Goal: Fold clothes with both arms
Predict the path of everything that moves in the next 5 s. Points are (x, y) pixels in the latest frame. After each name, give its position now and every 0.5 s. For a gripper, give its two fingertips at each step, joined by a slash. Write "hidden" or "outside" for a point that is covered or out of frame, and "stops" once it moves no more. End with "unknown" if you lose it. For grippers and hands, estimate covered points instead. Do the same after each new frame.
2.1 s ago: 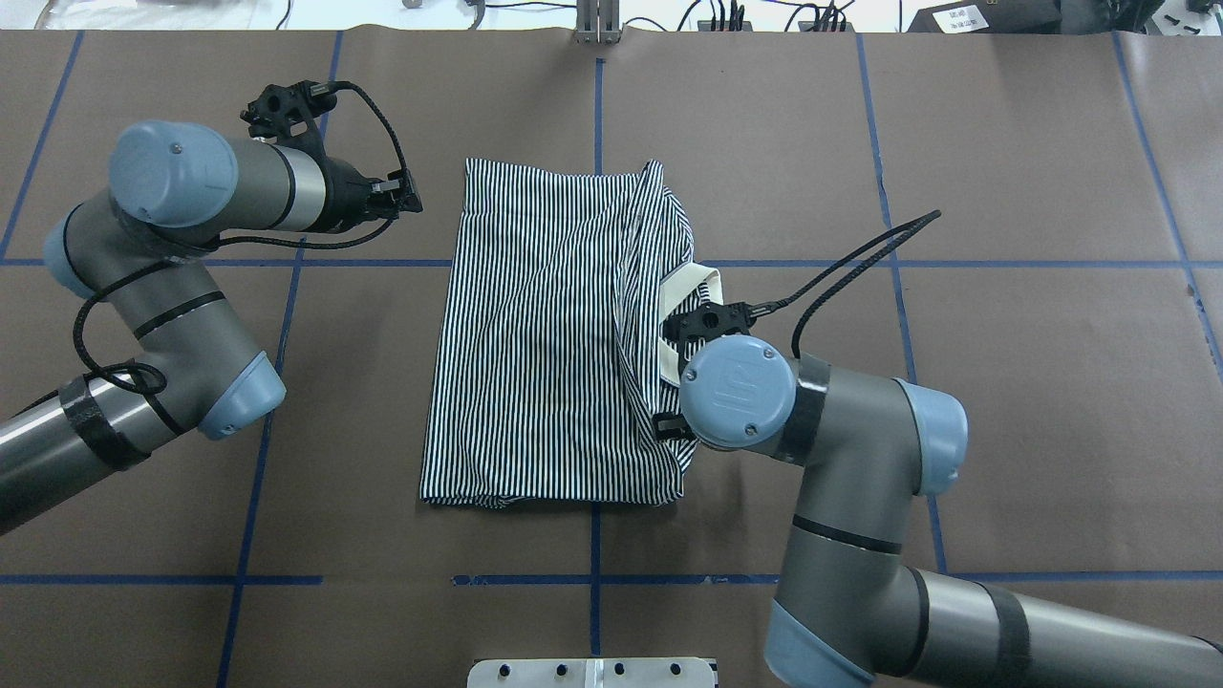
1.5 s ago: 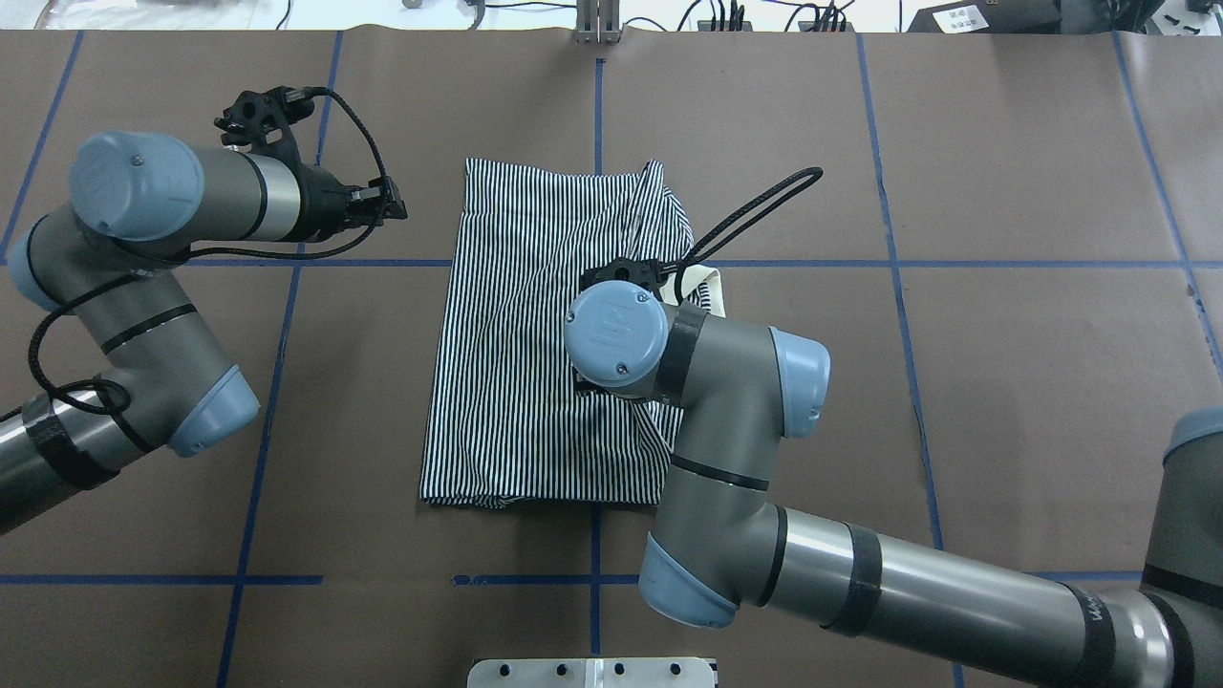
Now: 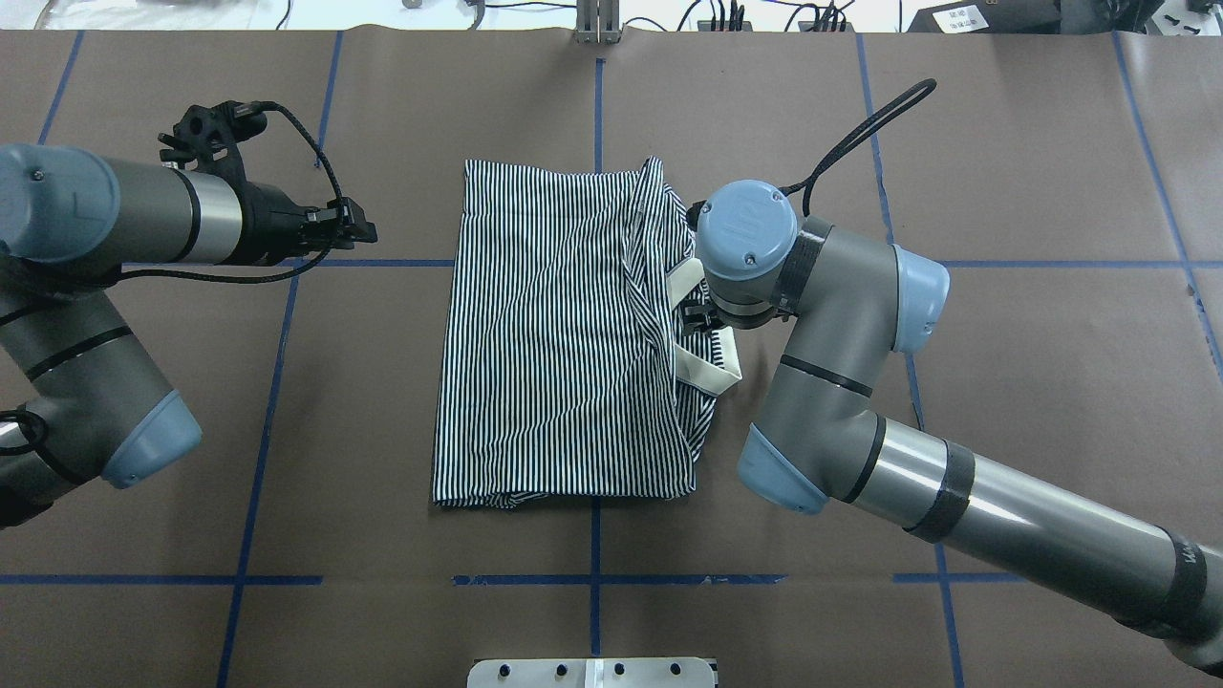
robot's right gripper: (708, 328)/(776, 314) (644, 295)/(712, 282) (606, 273)/(669, 266) (613, 267)/(641, 265) (620, 268)/(638, 266) (636, 256)/(636, 256) (662, 264)/(662, 264) (660, 271)/(690, 267) (674, 272)/(713, 268) (666, 244)/(731, 238) (638, 213)/(703, 207)

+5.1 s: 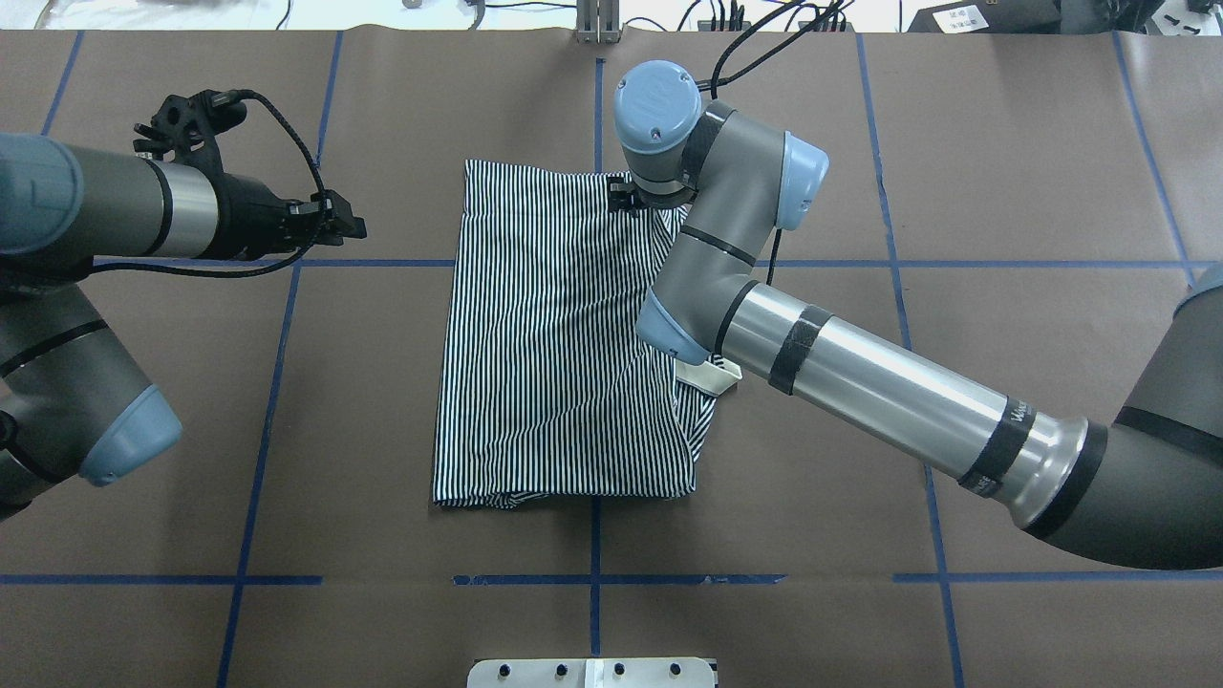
robot's left gripper: (343, 235)/(365, 228) (337, 239)/(358, 232) (334, 238)/(356, 231) (332, 235)/(354, 228) (332, 234)/(353, 227) (332, 233)/(354, 226) (333, 232)/(355, 224) (332, 231)/(353, 224) (331, 232)/(352, 224) (332, 232)/(354, 224) (384, 306)/(407, 291)
robot's right gripper: (638, 212)/(702, 206) (682, 187)/(744, 177) (703, 176)/(769, 166) (677, 268)/(744, 282) (658, 391)/(707, 418) (656, 441)/(698, 472) (661, 455)/(696, 481) (678, 471)/(680, 472) (678, 464)/(680, 465) (690, 467)/(692, 469) (697, 485)/(699, 486)

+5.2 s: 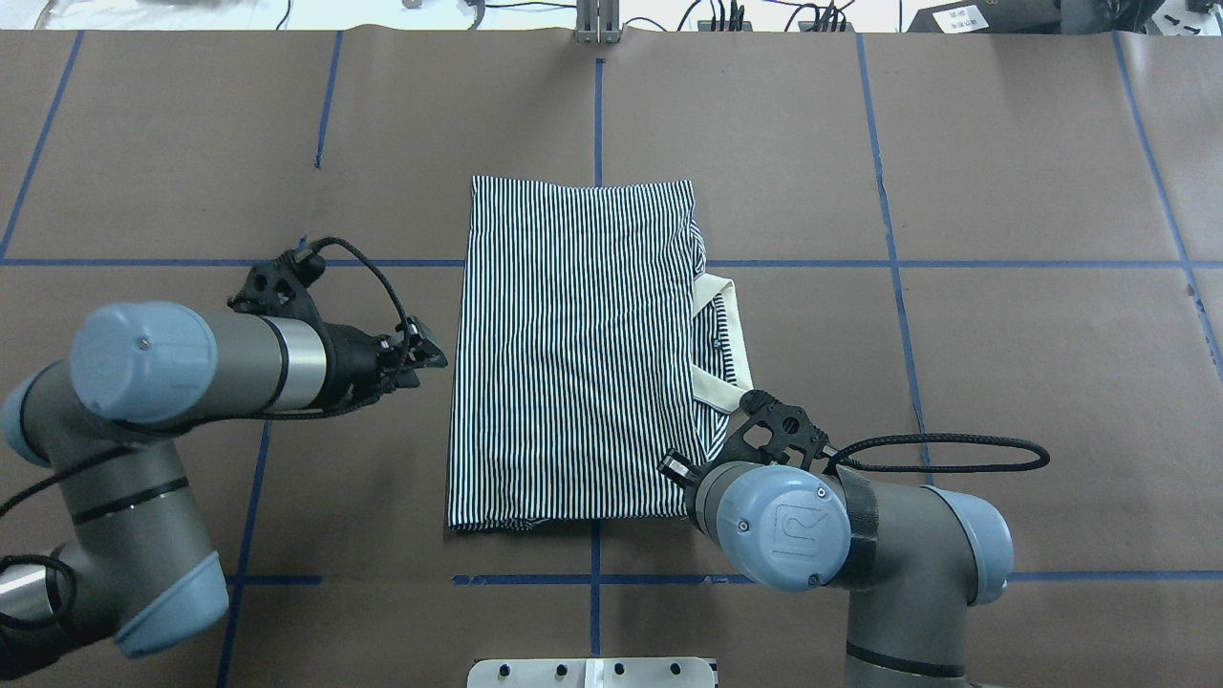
striped shirt with white collar: (585, 355) (585, 355) (585, 356) (586, 357) (587, 357) (596, 389) (595, 388) (597, 357) (597, 345) (600, 328) (610, 309)
robot's left gripper: (418, 376)/(444, 358) (441, 475)/(470, 456) (440, 506)/(469, 488) (445, 520)/(471, 504) (462, 515)/(463, 514) (472, 532)/(473, 531) (465, 510)/(466, 510) (460, 388)/(461, 387) (469, 322)/(470, 321) (467, 238)/(470, 237) (411, 210)/(442, 196)
robot's right gripper: (698, 486)/(700, 487) (699, 487)/(701, 488) (699, 487)/(700, 489) (698, 487)/(700, 488) (699, 487)/(701, 488) (718, 504)/(720, 506) (731, 476)/(733, 478) (713, 355)/(715, 357) (687, 283)/(689, 285) (674, 217)/(677, 219) (682, 151)/(718, 176)

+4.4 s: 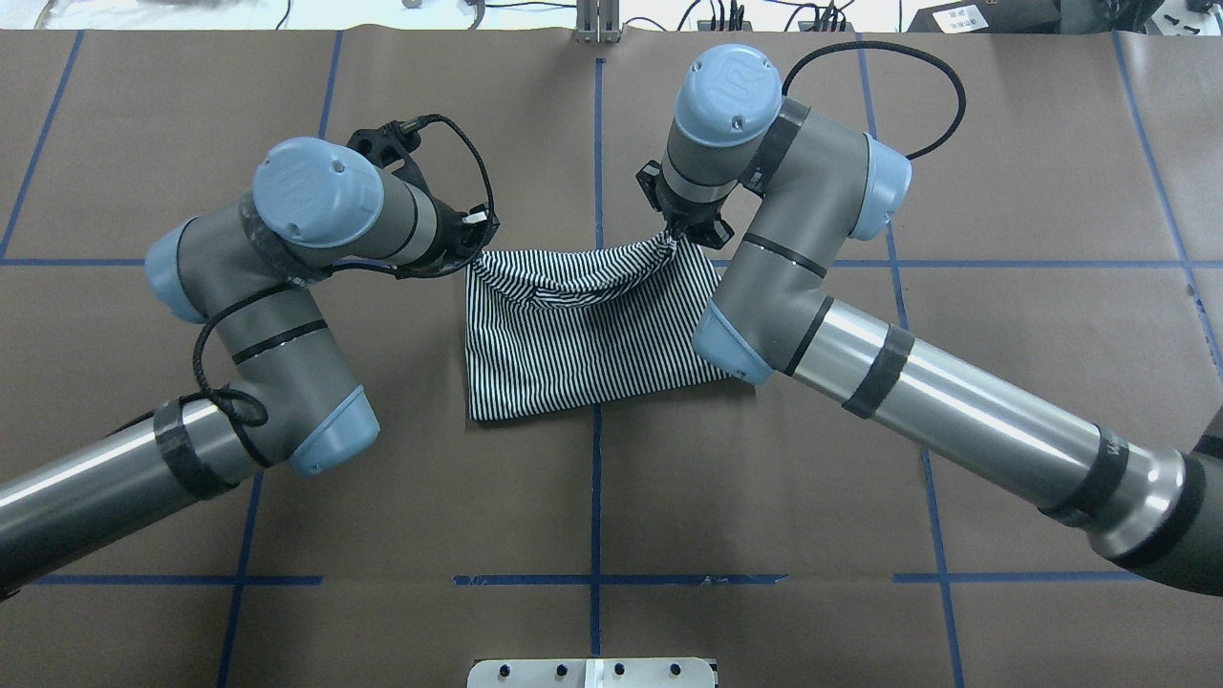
striped shirt with white collar: (598, 331) (608, 313) stops
robot's left gripper: (472, 254)/(473, 253) (416, 210)/(448, 196) (446, 212)/(461, 205) (563, 250)/(563, 250) (588, 271)/(588, 271) (564, 219)/(565, 219) (562, 168)/(562, 167) (544, 244)/(544, 244) (545, 293)/(546, 293) (527, 237)/(527, 237) (489, 159)/(489, 159)
robot's right gripper: (674, 230)/(676, 232) (683, 160)/(710, 179) (685, 134)/(742, 174) (720, 148)/(779, 187) (721, 148)/(780, 187) (721, 149)/(781, 188) (720, 149)/(779, 189) (720, 150)/(779, 189) (720, 153)/(780, 192) (723, 160)/(782, 198) (721, 166)/(780, 204)

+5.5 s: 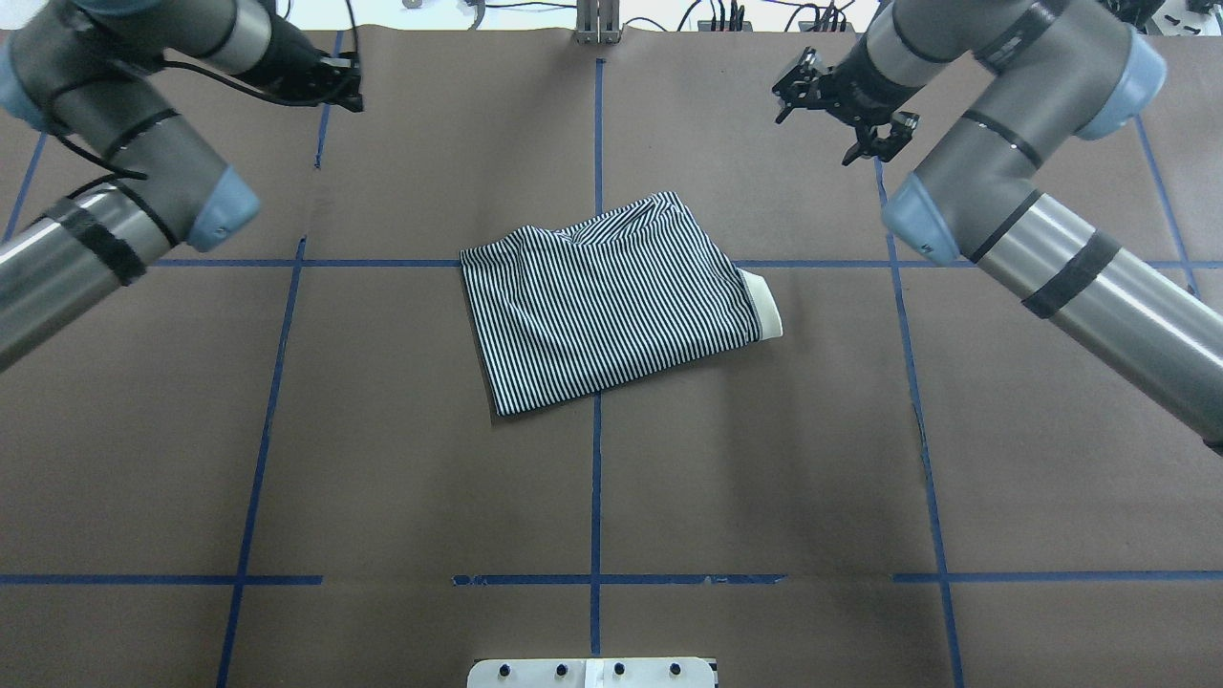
robot's left gripper: (348, 104)/(348, 104) (46, 48)/(47, 48) outside outside outside outside outside outside outside outside outside
robot's right gripper: (791, 117)/(851, 155) (1044, 87)/(1110, 109) outside outside outside outside outside outside outside outside outside

